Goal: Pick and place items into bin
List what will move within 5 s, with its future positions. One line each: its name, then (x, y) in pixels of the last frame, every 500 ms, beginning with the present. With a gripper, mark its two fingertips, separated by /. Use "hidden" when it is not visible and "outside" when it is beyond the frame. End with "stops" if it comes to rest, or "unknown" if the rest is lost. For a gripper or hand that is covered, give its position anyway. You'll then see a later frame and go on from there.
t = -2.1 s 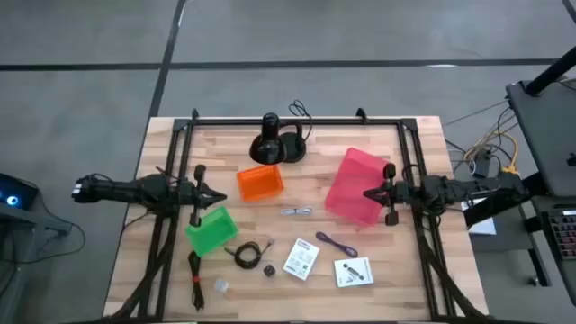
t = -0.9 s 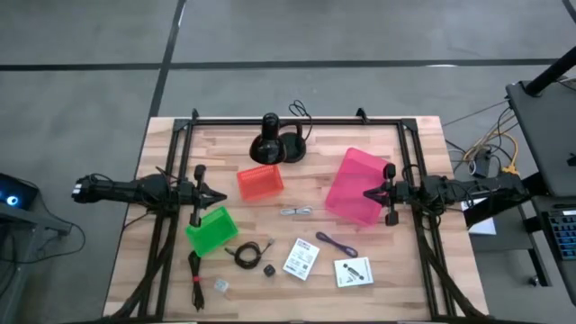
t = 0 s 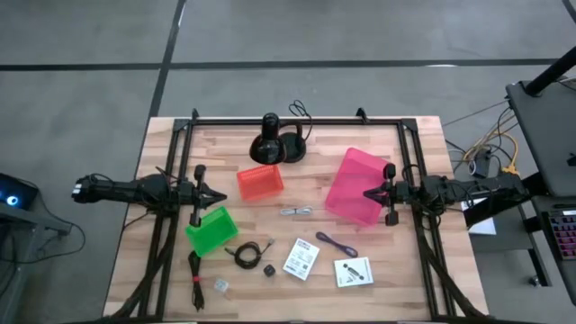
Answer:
robot's left gripper: (226, 197)/(226, 197) (226, 197)/(226, 197) (226, 197)/(226, 197) (226, 197)/(226, 197) (226, 197)/(226, 197) (226, 197)/(226, 197) (226, 197)/(226, 197) (226, 197)/(226, 197) (226, 197)/(226, 197) (223, 192)/(223, 192) (223, 185)/(223, 186)
robot's right gripper: (362, 194)/(362, 194) (362, 194)/(362, 194) (362, 194)/(362, 194) (362, 194)/(362, 194) (362, 194)/(362, 194) (362, 194)/(362, 194) (362, 194)/(362, 194) (362, 194)/(362, 194) (362, 194)/(362, 194) (369, 185)/(369, 185) (366, 183)/(366, 182)

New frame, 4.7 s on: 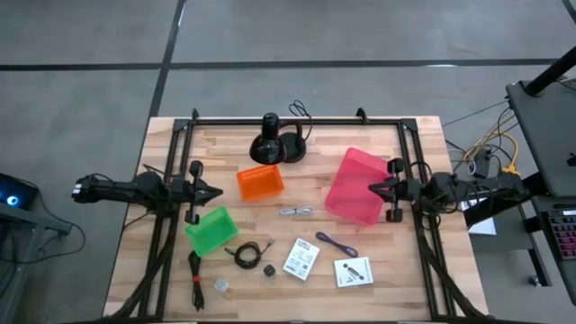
robot's left gripper: (223, 192)/(223, 192) (224, 183)/(224, 187) (221, 177)/(222, 187) (227, 180)/(228, 190) stops
robot's right gripper: (367, 187)/(367, 187) (364, 185)/(364, 180) (366, 185)/(366, 174) (349, 188)/(350, 178) (331, 195)/(332, 186) (317, 203)/(318, 193) (307, 212)/(307, 202) (305, 210)/(305, 199) (304, 215)/(304, 205) stops

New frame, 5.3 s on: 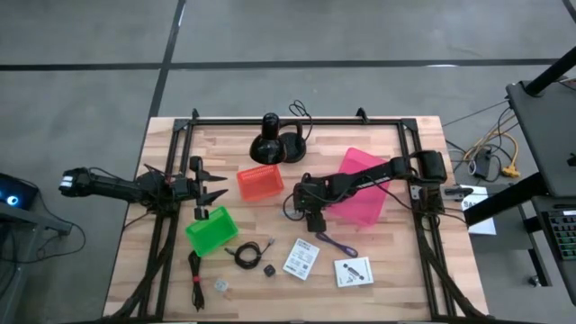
white bundled cable: (296, 212) (296, 212) (296, 212) (296, 212) hidden hidden hidden hidden hidden (363, 173) (365, 168)
robot's right gripper: (306, 216)/(305, 206) (306, 214)/(306, 209) (306, 212)/(306, 211) (302, 210)/(302, 209) (308, 202)/(308, 201) (313, 195)/(314, 194) (329, 189)/(329, 188) (345, 185)/(346, 184) (366, 183)/(367, 182) (374, 179)/(375, 178) (372, 176)/(372, 175)

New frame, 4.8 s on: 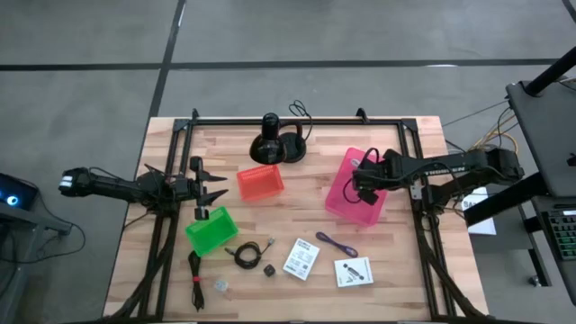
robot's right gripper: (374, 175)/(374, 175) (374, 174)/(375, 173) (373, 174)/(373, 174) (372, 174)/(373, 174) (373, 174)/(373, 174) (370, 174)/(372, 172) (369, 174)/(372, 170) (364, 170)/(367, 168) (351, 187)/(354, 184) (336, 202)/(338, 198) (333, 236)/(334, 230)

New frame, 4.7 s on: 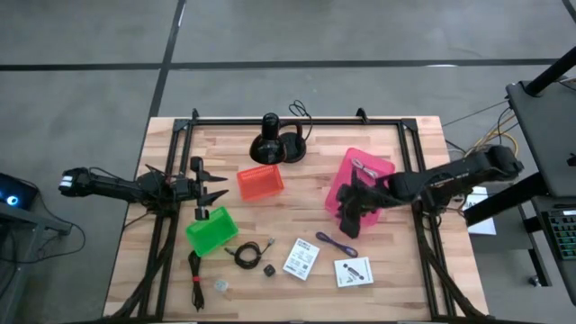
purple bundled cable: (337, 245) (337, 245) (337, 245) (337, 245) (337, 245) (337, 245) (337, 245) (338, 245) (337, 245) (338, 236) (342, 222)
robot's right gripper: (336, 217)/(337, 212) (327, 251)/(328, 243) (335, 252)/(339, 242) (337, 249)/(341, 240) (339, 248)/(343, 240) (342, 249)/(347, 241) (343, 249)/(345, 245) (344, 249)/(344, 247) (341, 250)/(342, 249) (338, 247)/(338, 246) (351, 229)/(351, 228)

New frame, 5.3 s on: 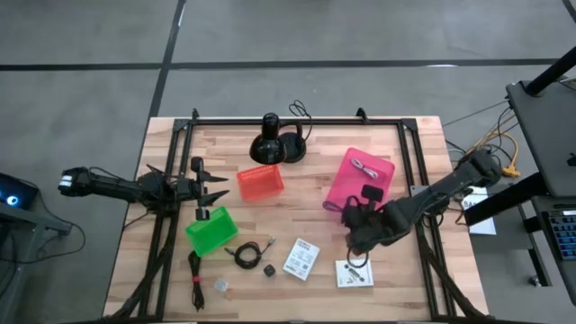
purple bundled cable: (345, 213) (364, 188) (365, 178) (366, 175) (365, 177) (363, 178) stops
robot's right gripper: (352, 214)/(352, 213) (368, 192)/(368, 191) (365, 181)/(366, 181) (368, 179)/(368, 178) (370, 182)/(371, 181) (371, 182)/(372, 181) (369, 183)/(373, 180) (355, 185)/(358, 183) (326, 196)/(328, 192) (317, 224)/(316, 220) (329, 219)/(328, 216)

